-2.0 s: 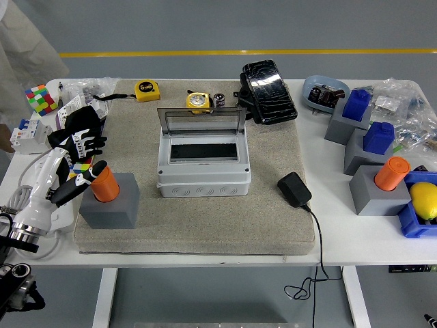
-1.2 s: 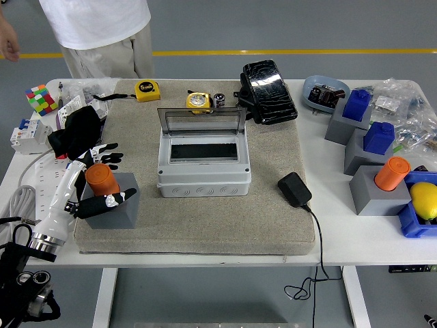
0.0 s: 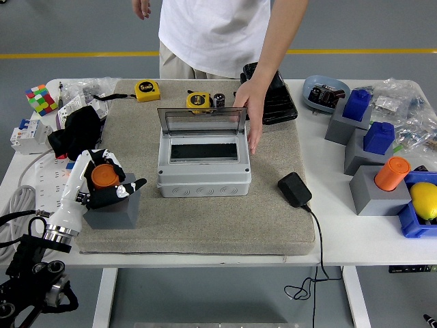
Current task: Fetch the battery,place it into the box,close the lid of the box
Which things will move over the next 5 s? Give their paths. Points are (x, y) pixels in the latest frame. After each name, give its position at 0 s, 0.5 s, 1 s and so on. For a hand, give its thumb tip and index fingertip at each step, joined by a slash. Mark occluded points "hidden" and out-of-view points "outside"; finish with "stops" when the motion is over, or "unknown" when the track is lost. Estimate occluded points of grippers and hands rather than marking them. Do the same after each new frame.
orange cylindrical battery: (106, 181) (121, 150) (167, 131) (187, 133) (197, 140) (199, 141) (201, 150) (210, 154) (206, 153) (203, 151) (202, 150)
left robot hand: (145, 180)/(124, 175) (165, 155)/(141, 143) (204, 148)/(188, 124) (219, 153)/(209, 126) (222, 162)/(222, 133) (224, 162)/(224, 132) (226, 162)/(231, 128) (236, 157)/(236, 121) (247, 131)/(242, 93) (238, 126)/(227, 94) (234, 140)/(220, 110)
human hand on the left: (146, 15)/(148, 18) (151, 28)/(152, 34) (149, 28)/(149, 34) (149, 30)/(149, 37) (149, 31)/(149, 37) (150, 33)/(150, 38) stops
human hand on the right: (233, 115)/(250, 146) (229, 124)/(249, 150) stops

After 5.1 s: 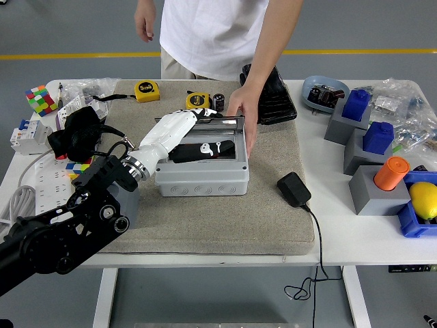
tinted transparent box lid: (201, 125) (203, 136) (203, 146) stops
left robot hand: (234, 143)/(219, 114) (233, 160)/(224, 136) (229, 157)/(223, 138) (208, 117)/(207, 99) (158, 87)/(153, 69) (133, 79)/(123, 59) (126, 75)/(116, 56) (125, 73)/(114, 53) (129, 79)/(120, 58) (129, 82)/(120, 63) (129, 84)/(120, 65)
right robot hand: (429, 327)/(425, 316) (429, 327)/(425, 317) (429, 327)/(425, 317) (429, 327)/(425, 314) (429, 325)/(424, 309) (428, 321)/(424, 306) (427, 319)/(424, 304) (426, 317)/(423, 302) (426, 321)/(423, 305) (427, 323)/(424, 308) (428, 325)/(426, 309)
human hand on the left: (150, 36)/(150, 42) (150, 35)/(151, 40) (145, 32)/(146, 37) (122, 27)/(125, 31) outside outside outside outside outside outside outside
human hand on the right: (227, 122)/(247, 151) (229, 124)/(249, 150) (229, 122)/(249, 146) (193, 96)/(209, 106) outside outside outside outside outside outside outside

